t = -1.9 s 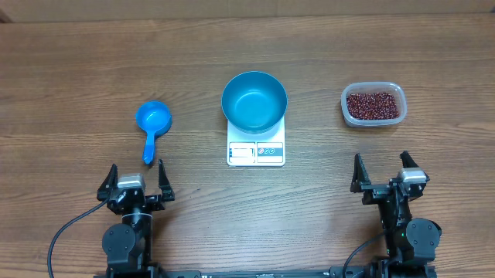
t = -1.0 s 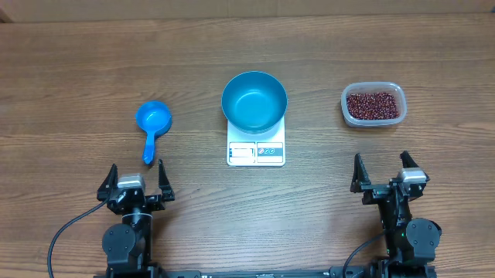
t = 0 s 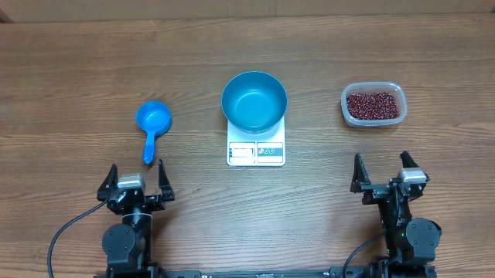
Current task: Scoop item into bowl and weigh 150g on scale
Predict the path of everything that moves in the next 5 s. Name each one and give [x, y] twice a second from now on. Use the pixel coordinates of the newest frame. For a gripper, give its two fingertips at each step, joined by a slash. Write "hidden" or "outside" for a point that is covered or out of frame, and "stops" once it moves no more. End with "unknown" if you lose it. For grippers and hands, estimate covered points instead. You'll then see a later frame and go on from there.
robot's left gripper: [117, 166]/[160, 162] [117, 166]/[160, 162] [118, 166]/[161, 162] [119, 165]/[162, 162] [120, 166]/[162, 163] [112, 159]/[158, 157] [112, 135]/[158, 134] [114, 130]/[158, 128] [124, 137]/[165, 134] [129, 130]/[167, 128] [129, 125]/[167, 123]

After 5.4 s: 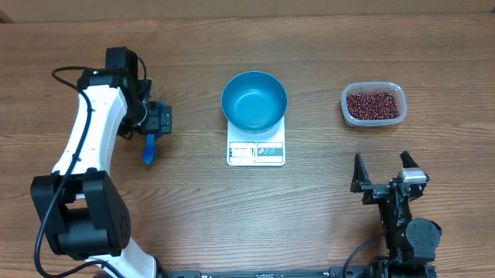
robot's left gripper: [130, 131]/[167, 129] [132, 134]/[169, 132] [134, 134]/[170, 132] [135, 138]/[171, 137] [135, 137]/[171, 135] [137, 140]/[172, 139] [139, 137]/[170, 136] [146, 137]/[164, 136] [148, 139]/[163, 138] [152, 139]/[159, 139] [153, 139]/[157, 139]

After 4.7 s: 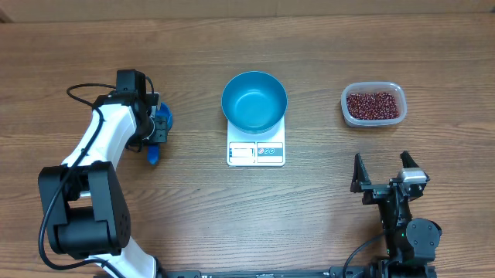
blue measuring scoop: [155, 128] [155, 128] [149, 114] [181, 88] [213, 63] [242, 79] [247, 99] [250, 102] [253, 105] [255, 107] [260, 110]
robot's left gripper: [153, 139]/[157, 139] [153, 139]/[157, 139] [147, 126]/[151, 125] [144, 83]/[149, 82] [211, 81]/[216, 80] [243, 96]/[246, 93] [252, 108]/[255, 104] [258, 114]/[260, 110] [258, 114]/[260, 110] [258, 115]/[260, 111] [266, 120]/[268, 115]
robot's right gripper: [359, 156]/[402, 153] [359, 156]/[402, 153] [359, 156]/[402, 153] [359, 156]/[402, 153] [359, 156]/[402, 153] [359, 156]/[402, 153] [359, 156]/[402, 153] [362, 153]/[400, 152] [368, 140]/[406, 140] [323, 124]/[332, 120] [304, 121]/[311, 127]

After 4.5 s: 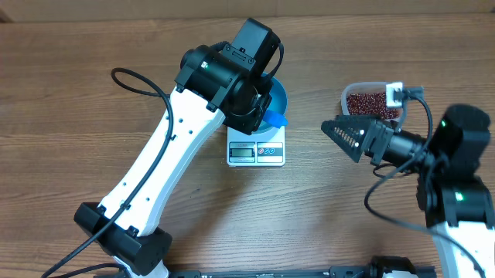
blue measuring scoop: [254, 107] [259, 109] [265, 112] [270, 116] [274, 117] [276, 118] [276, 118] [276, 118] [278, 117] [293, 112] [327, 105]
robot's left gripper: [258, 115]/[260, 111] [266, 120]/[267, 115] [268, 121]/[269, 116] [276, 127]/[278, 122] [277, 127]/[279, 123] [278, 128]/[280, 123] [279, 128]/[281, 123] [277, 133]/[283, 118] [273, 145]/[290, 101] [241, 123]/[268, 84] [219, 108]/[262, 86]
robot's right gripper: [324, 125]/[335, 119] [306, 120]/[312, 126] [283, 130]/[292, 132] [283, 130]/[291, 131] [284, 126]/[290, 127] [285, 126]/[289, 126] [287, 127]/[288, 127] [288, 126]/[288, 126] [288, 126]/[288, 126] [303, 121]/[303, 121] [340, 108]/[340, 108]

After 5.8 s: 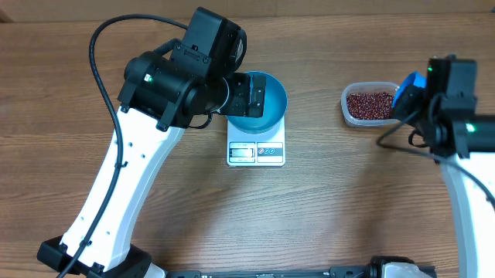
blue measuring scoop: [412, 94] [411, 91] hidden [383, 97] hidden hidden hidden hidden hidden [377, 103] [375, 104]
robot's right gripper: [411, 104]/[412, 104] [408, 100]/[408, 100] [388, 99]/[388, 99] [386, 102]/[387, 102] [383, 108]/[383, 108] [385, 108]/[385, 108] [376, 115]/[376, 115] [369, 118]/[369, 118] [365, 119]/[365, 119] stops

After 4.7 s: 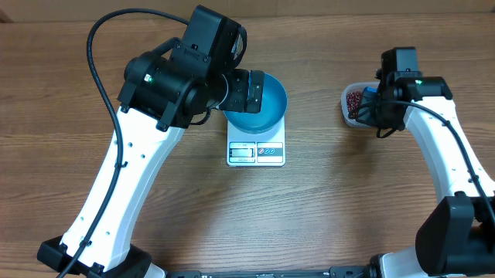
blue measuring scoop: [377, 103] [374, 105] [373, 106] [379, 106] [389, 109] [389, 113] [387, 113] [385, 114] [380, 115] [386, 106] [372, 99]
robot's right gripper: [368, 119]/[368, 119] [365, 126]/[366, 126] [364, 132]/[364, 132] [371, 132]/[371, 132] [387, 134]/[387, 134] [384, 139]/[384, 139] [376, 137]/[376, 137] [387, 140]/[387, 140] [378, 139]/[378, 139] [381, 125]/[381, 125] [366, 127]/[366, 127]

